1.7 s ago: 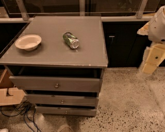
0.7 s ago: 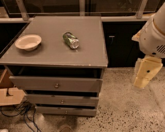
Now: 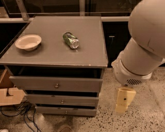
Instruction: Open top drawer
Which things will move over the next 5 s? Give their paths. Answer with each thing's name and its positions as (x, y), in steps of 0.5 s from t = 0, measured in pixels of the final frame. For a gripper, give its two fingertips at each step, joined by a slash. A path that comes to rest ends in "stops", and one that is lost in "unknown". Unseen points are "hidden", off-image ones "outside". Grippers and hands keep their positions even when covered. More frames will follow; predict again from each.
robot gripper with yellow fingers: (119, 114)/(117, 110) (115, 113)/(113, 108) (110, 113)/(108, 109) (105, 115)/(103, 111) (101, 116)/(99, 112) (95, 116)/(94, 112) (89, 115)/(88, 111) (84, 120)/(84, 116) (81, 122)/(81, 118) (79, 121)/(79, 117) (77, 115)/(77, 112)

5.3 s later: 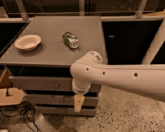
robot gripper with yellow fingers: (77, 112)/(77, 108) (81, 110)/(80, 107) (78, 111)/(77, 107) (74, 110)/(73, 107) (72, 106)/(71, 103) (71, 103)/(70, 100) (71, 102)/(70, 99) (69, 100)/(69, 98) (70, 102)/(69, 99) (71, 104)/(70, 101) (71, 108)/(71, 104)

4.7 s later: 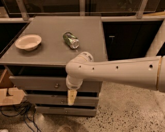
gray wooden drawer with knob: (57, 80) (57, 80) (57, 81) (57, 81) (57, 81) (57, 81) (57, 81) (57, 81) (57, 81) (56, 83) (56, 84)
robot gripper with yellow fingers: (71, 105)/(70, 102) (72, 109)/(71, 106) (75, 111)/(74, 108) (76, 111)/(75, 108) (75, 109)/(74, 105) (72, 107)/(72, 103) (71, 106)/(70, 103) (70, 105)/(69, 102) (70, 99)/(69, 96) (70, 93)/(69, 91) (70, 94)/(69, 91)

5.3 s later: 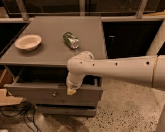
gray wooden drawer with knob: (56, 84) (56, 85) (55, 86) (55, 86) (55, 86) (55, 87) (55, 87) (55, 88) (55, 88) (55, 89) (54, 90)
robot gripper with yellow fingers: (70, 94)/(69, 92) (70, 95)/(69, 93) (71, 96)/(70, 94) (71, 96)/(70, 94) (72, 97)/(71, 94) (72, 97)/(71, 95) (73, 98)/(72, 96) (73, 100)/(73, 97) (74, 100)/(73, 97) (75, 102)/(74, 99) (75, 104)/(74, 101)

